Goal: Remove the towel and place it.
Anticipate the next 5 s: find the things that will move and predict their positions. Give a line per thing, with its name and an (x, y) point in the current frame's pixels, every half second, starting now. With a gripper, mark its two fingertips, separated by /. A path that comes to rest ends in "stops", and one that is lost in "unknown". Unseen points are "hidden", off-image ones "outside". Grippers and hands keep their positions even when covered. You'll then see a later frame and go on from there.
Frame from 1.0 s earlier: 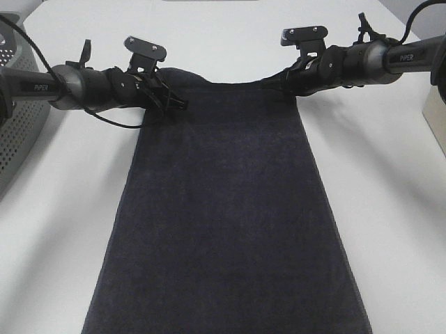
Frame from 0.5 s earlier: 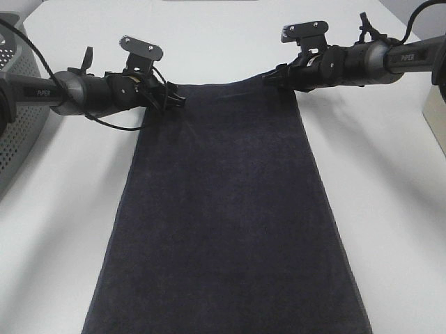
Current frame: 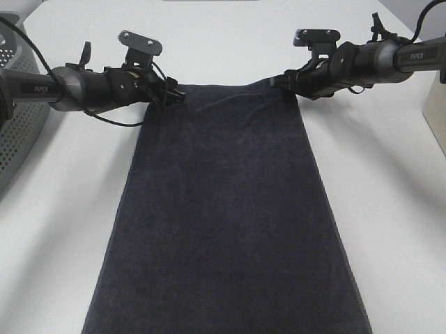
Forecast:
left gripper: (184, 98)/(177, 84) (182, 96)/(177, 84) (169, 79)/(175, 72) outside outside outside outside outside outside outside outside
right gripper: (271, 81)/(274, 86) (275, 74)/(291, 84) (293, 60)/(325, 60) outside outside outside outside outside outside outside outside

